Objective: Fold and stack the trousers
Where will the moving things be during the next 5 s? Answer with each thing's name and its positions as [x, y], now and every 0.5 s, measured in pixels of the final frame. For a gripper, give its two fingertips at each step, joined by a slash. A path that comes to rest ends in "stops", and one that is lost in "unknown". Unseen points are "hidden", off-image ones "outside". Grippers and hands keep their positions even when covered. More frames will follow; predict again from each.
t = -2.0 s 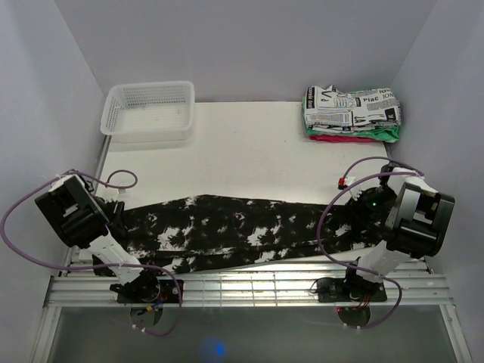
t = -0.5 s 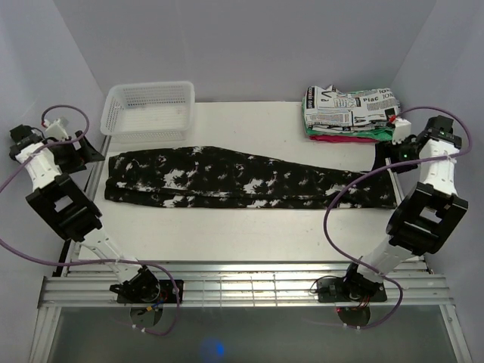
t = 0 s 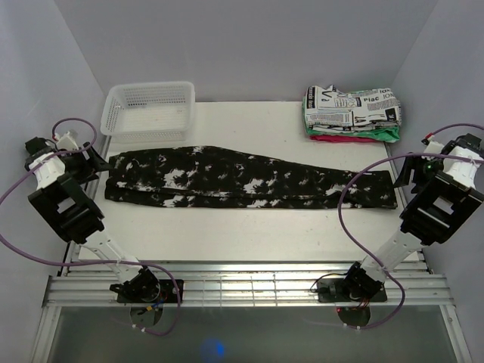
black and white patterned trousers: [234, 181] [234, 181] [234, 181] [234, 181] [234, 181] [234, 181] [234, 181] [236, 182] [240, 182] [241, 184] [245, 188]
robot's left gripper: [98, 176]/[111, 168] [94, 172]/[108, 163] [90, 173]/[105, 164] [90, 179]/[102, 169] [103, 186]/[112, 178] [106, 187]/[115, 179] [111, 180]/[111, 180] [105, 166]/[105, 166] [103, 158]/[103, 158] [100, 158]/[100, 158] [109, 190]/[109, 190]
robot's right gripper: [394, 187]/[411, 192] [382, 204]/[393, 211] [385, 203]/[385, 203] [384, 202]/[385, 202] [387, 199]/[387, 200] [387, 199]/[388, 200] [390, 196]/[391, 197] [396, 190]/[396, 190] [402, 183]/[403, 183] [404, 183]/[404, 183] [407, 185]/[408, 185]

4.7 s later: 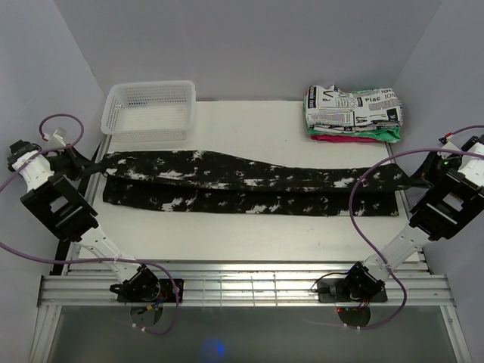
robot's left gripper: [101, 169]/[101, 169] [117, 204]/[117, 204] [119, 206]/[119, 206] [119, 206]/[119, 206] [122, 203]/[122, 203] [117, 194]/[117, 194] [117, 191]/[117, 191] [116, 195]/[116, 195] [117, 202]/[117, 202] [115, 194]/[115, 194] [115, 191]/[115, 191]
robot's right gripper: [405, 184]/[405, 184] [410, 185]/[411, 186] [384, 185]/[405, 190] [258, 161]/[260, 160] [167, 225]/[168, 225] [156, 212]/[156, 212] [150, 217]/[150, 217] [154, 210]/[154, 210] [154, 212]/[154, 212] [148, 227]/[148, 226] [150, 220]/[151, 219]

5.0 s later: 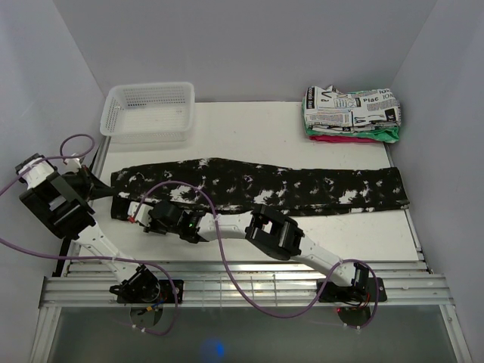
robot's left gripper: [115, 191]/[115, 191] [118, 198]/[118, 198] [117, 209]/[117, 209] [125, 216]/[125, 216] [116, 208]/[116, 208] stops
robot's right gripper: [150, 220]/[151, 219] [152, 218]/[152, 217] [153, 215]/[154, 214] [154, 216]/[155, 214] [188, 204]/[190, 194] [228, 221]/[228, 215] [231, 215]/[231, 210] [230, 211]/[230, 204] [232, 209]/[233, 203] [231, 213]/[231, 208] [232, 208]/[232, 208]

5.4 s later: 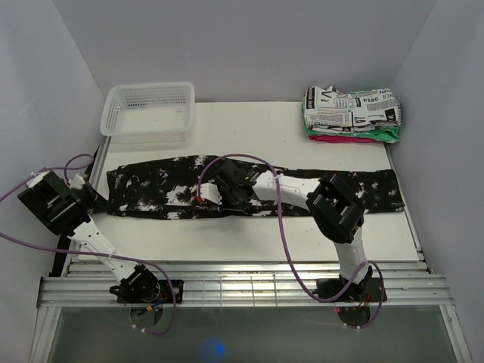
black and white patterned trousers: [244, 190] [244, 190] [245, 192] [245, 194] [240, 192] [234, 189] [234, 189] [234, 189] [234, 189] [230, 189] [215, 187]
robot's left gripper: [116, 208]/[116, 208] [116, 208]/[116, 208] [116, 208]/[116, 208] [117, 207]/[117, 207] [107, 203]/[107, 203] [97, 170]/[112, 168] [125, 146]/[144, 150] [129, 150]/[148, 153] [129, 151]/[147, 154] [129, 151]/[148, 154] [130, 158]/[149, 158]
robot's right gripper: [232, 209]/[232, 208] [234, 208]/[234, 208] [233, 206]/[233, 205] [233, 220]/[233, 220] [224, 210]/[224, 209] [272, 174]/[282, 162] [378, 193]/[395, 200] [388, 204]/[402, 213] [378, 198]/[384, 203] [380, 189]/[381, 190] [319, 162]/[320, 163]

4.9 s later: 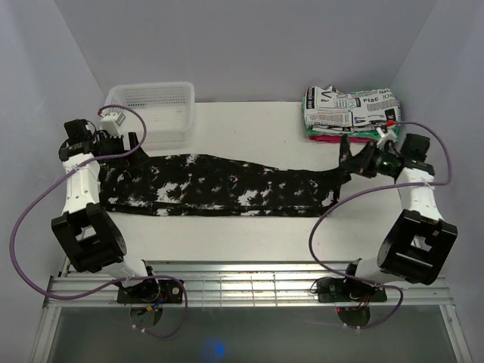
black and white patterned trousers: [218, 188] [203, 187] [196, 187] [194, 187] [194, 187] [194, 187] [202, 188] [209, 188] [209, 187] [209, 187] [221, 185]
robot's left gripper: [131, 157]/[149, 158] [126, 161]/[145, 158] [124, 179]/[141, 171] [125, 179]/[142, 172] [173, 167]/[184, 169] [209, 183]/[216, 180] [219, 187]/[226, 184] [221, 187]/[229, 184] [222, 186]/[230, 183] [213, 165]/[222, 165] [168, 160]/[178, 156]
robot's right gripper: [340, 165]/[340, 166] [259, 172]/[260, 172] [219, 173]/[220, 173] [205, 188]/[218, 187] [253, 161]/[258, 159] [267, 199]/[272, 201] [285, 201]/[291, 203] [287, 179]/[293, 182] [298, 166]/[307, 168] [297, 194]/[304, 199] [306, 196]/[306, 196]

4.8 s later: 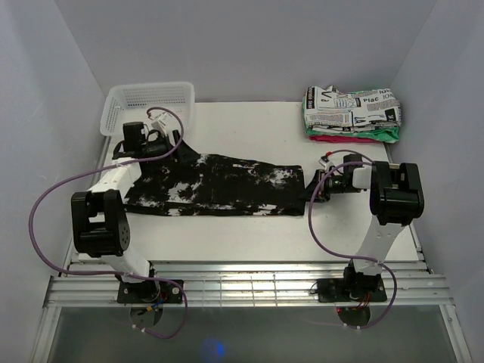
black and white patterned trousers: [209, 187] [241, 183] [251, 179] [241, 178] [237, 177] [231, 178] [228, 182] [225, 186] [224, 187] stops
robot's left gripper: [191, 158]/[200, 156] [153, 163]/[165, 159] [141, 185]/[155, 177] [172, 193]/[180, 188] [180, 193]/[180, 193] [181, 194]/[181, 194] [181, 196]/[182, 196] [183, 199]/[183, 198] [183, 199]/[184, 199] [183, 200]/[184, 199] [148, 194]/[159, 185]
robot's right gripper: [298, 198]/[298, 198] [331, 185]/[331, 185] [344, 159]/[344, 159] [309, 148]/[310, 148] [266, 148]/[266, 148] [227, 161]/[227, 161] [210, 174]/[210, 174] [197, 184]/[197, 184] [190, 193]/[191, 193] [184, 194]/[185, 193] [174, 198]/[185, 192]

